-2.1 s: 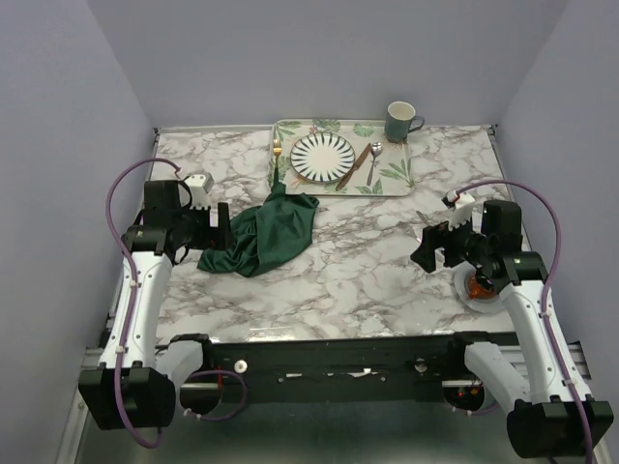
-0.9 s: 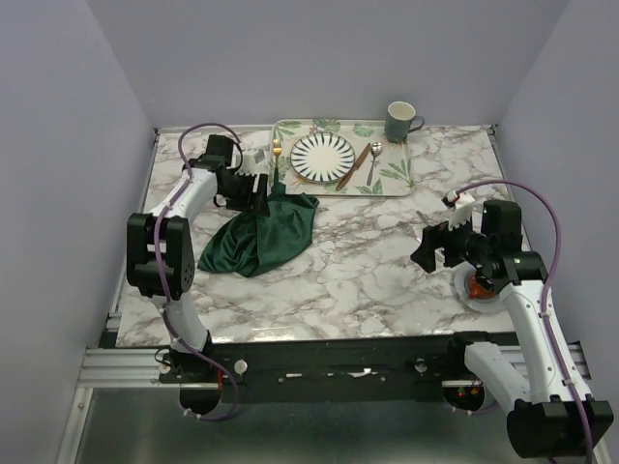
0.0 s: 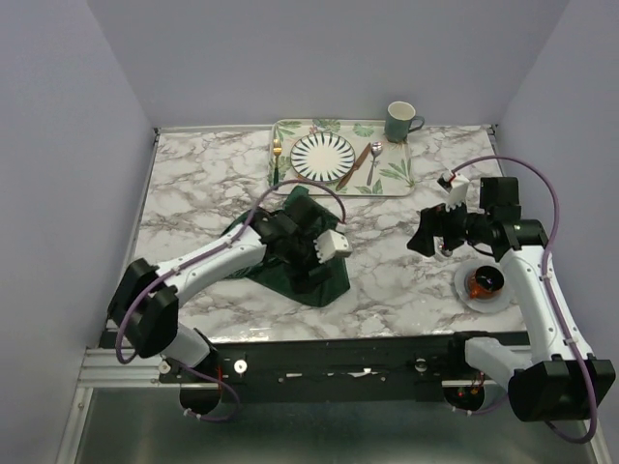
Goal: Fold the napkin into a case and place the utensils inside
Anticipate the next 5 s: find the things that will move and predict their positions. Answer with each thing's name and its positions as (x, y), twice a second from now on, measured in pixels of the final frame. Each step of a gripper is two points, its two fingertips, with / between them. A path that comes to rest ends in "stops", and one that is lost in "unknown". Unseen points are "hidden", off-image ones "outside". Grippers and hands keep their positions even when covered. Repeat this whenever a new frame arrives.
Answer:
dark green napkin: (291, 249) (289, 250) (285, 251) (276, 256) (273, 258) (269, 260) (269, 269) (273, 276) stops
robot's left gripper: (305, 268)/(311, 292) (266, 239)/(279, 256) (282, 222)/(296, 235) (263, 238)/(264, 239) (265, 240)/(266, 241) (264, 242)/(265, 242) (239, 266)/(241, 269) (209, 249)/(227, 263) (248, 248)/(264, 269) (266, 244)/(282, 263) (244, 241)/(255, 252)
robot's right gripper: (409, 244)/(433, 233) (379, 249)/(394, 241) (369, 260)/(382, 256) (347, 290)/(360, 287) (329, 287)/(343, 288) (334, 295)/(334, 295) (384, 261)/(384, 261) (393, 275)/(393, 275) stops

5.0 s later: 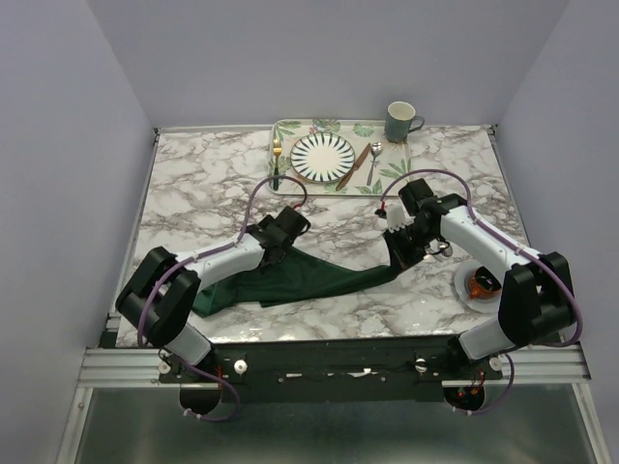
dark green napkin: (277, 279) (274, 276) (272, 273) (289, 237) (319, 180) (311, 195) (301, 232) (291, 270) (311, 275) stops
robot's left gripper: (246, 241)/(257, 253) (240, 242)/(244, 245) (244, 236)/(247, 239) (231, 196)/(231, 196) (198, 146)/(198, 146) (177, 182)/(177, 182) (180, 143)/(180, 143) (299, 166)/(299, 166) (303, 177)/(319, 193) (221, 235)/(234, 240) (207, 245)/(216, 247)
robot's right gripper: (392, 275)/(392, 275) (392, 275)/(392, 275) (392, 275)/(392, 275) (397, 236)/(397, 236) (432, 129)/(432, 129) (460, 166)/(460, 166) (410, 183)/(410, 183) (400, 262)/(400, 262) (387, 273)/(397, 259) (373, 229)/(385, 218) (363, 232)/(376, 223)

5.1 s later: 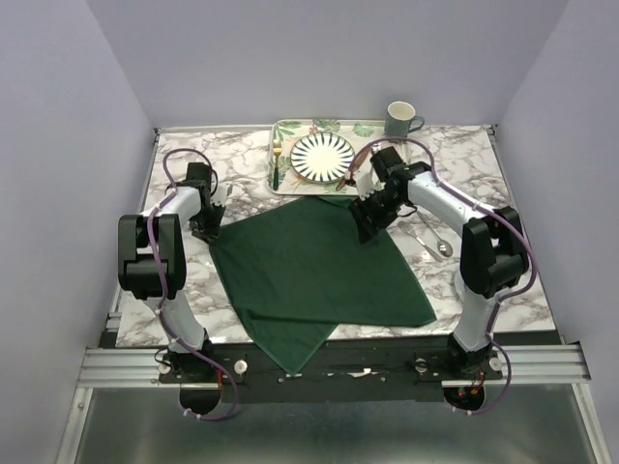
dark green napkin: (311, 272) (306, 271) (307, 267) (317, 262) (325, 263) (323, 266) (320, 273) (320, 275) stops
robot's left gripper: (209, 241)/(213, 242) (219, 220)/(219, 220) (224, 210)/(224, 210) (226, 203)/(237, 213) (260, 292)/(262, 303) (252, 301)/(252, 305) (247, 287)/(248, 296) (248, 238)/(252, 244) (242, 262)/(245, 267) (230, 212)/(241, 221) (227, 196)/(240, 200)
robot's right gripper: (362, 241)/(373, 231) (354, 273)/(361, 261) (354, 284)/(360, 275) (373, 258)/(380, 250) (373, 257)/(381, 249) (374, 261)/(382, 252) (366, 276)/(377, 262) (370, 249)/(380, 241) (376, 271)/(385, 263) (376, 242)/(387, 234) (385, 203)/(397, 198)

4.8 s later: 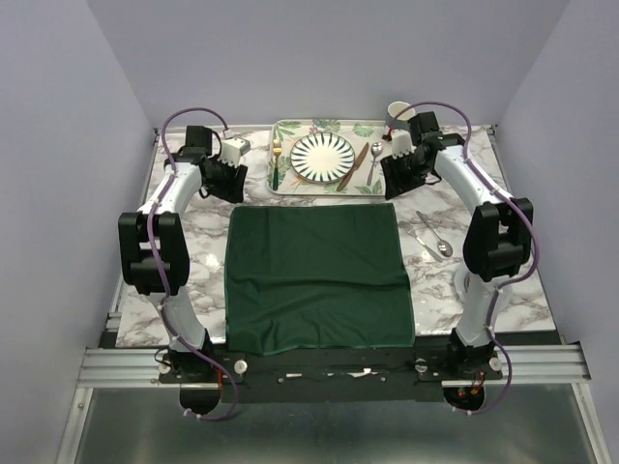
robot's left gripper: (229, 194)/(242, 200) (226, 200)/(241, 204) (227, 205)/(242, 208) stops
robot's right gripper: (386, 198)/(398, 193) (385, 208)/(397, 204) (386, 207)/(395, 204) (384, 205)/(393, 203) (389, 203)/(389, 203) (386, 210)/(394, 207) stops

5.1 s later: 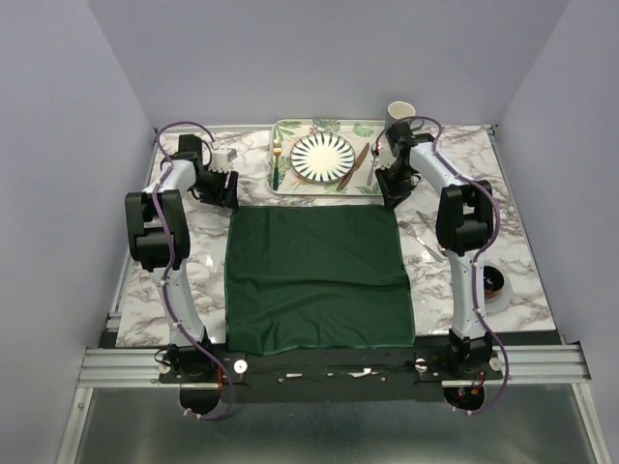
dark green napkin: (318, 278) (318, 278) (318, 277) (318, 277) (317, 272) (320, 263) (322, 250) (323, 267) (324, 278) (324, 280) (324, 283)
robot's left gripper: (222, 206)/(237, 208) (223, 206)/(238, 209) (228, 209)/(236, 210) (237, 210)/(237, 210) (239, 196)/(239, 196) (240, 187)/(240, 187) (239, 180)/(239, 180) (240, 221)/(240, 221) (236, 240)/(236, 240) (232, 236)/(232, 236) (229, 245)/(229, 245)
robot's right gripper: (386, 209)/(391, 208) (389, 209)/(389, 209) (389, 200)/(389, 200) (389, 200)/(389, 200) (391, 186)/(391, 186) (396, 170)/(396, 170) (398, 165)/(398, 165) (405, 200)/(405, 200) (414, 215)/(414, 215) (420, 220)/(420, 220) (422, 236)/(422, 236)

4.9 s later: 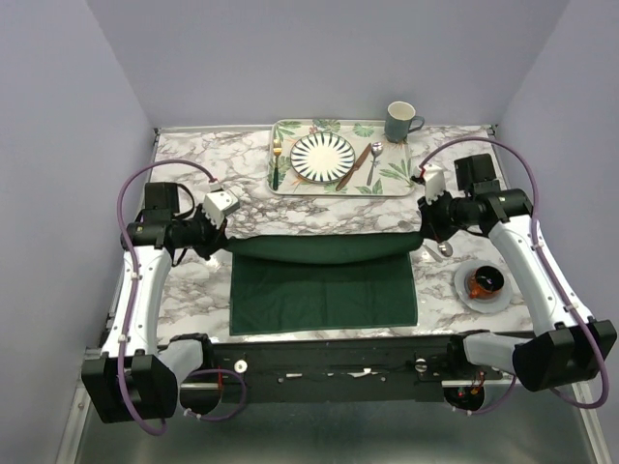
dark green napkin: (324, 282) (324, 287) (324, 288) (324, 288) (324, 288) (324, 288) (322, 283) (317, 272) (315, 267) stops
robot's left gripper: (230, 243)/(230, 243) (229, 258)/(229, 258) (236, 285)/(237, 288) (231, 264)/(239, 281) (237, 272)/(246, 285) (244, 247)/(253, 256) (246, 248)/(251, 251) (236, 226)/(246, 232) (231, 252)/(244, 261) (231, 257)/(244, 265) (238, 258)/(238, 258)
robot's right gripper: (421, 234)/(421, 234) (421, 252)/(421, 252) (419, 264)/(419, 264) (418, 269)/(425, 260) (412, 276)/(420, 269) (402, 248)/(410, 243) (396, 248)/(400, 246) (390, 227)/(397, 224) (395, 260)/(405, 256) (395, 266)/(406, 262) (398, 264)/(398, 264)

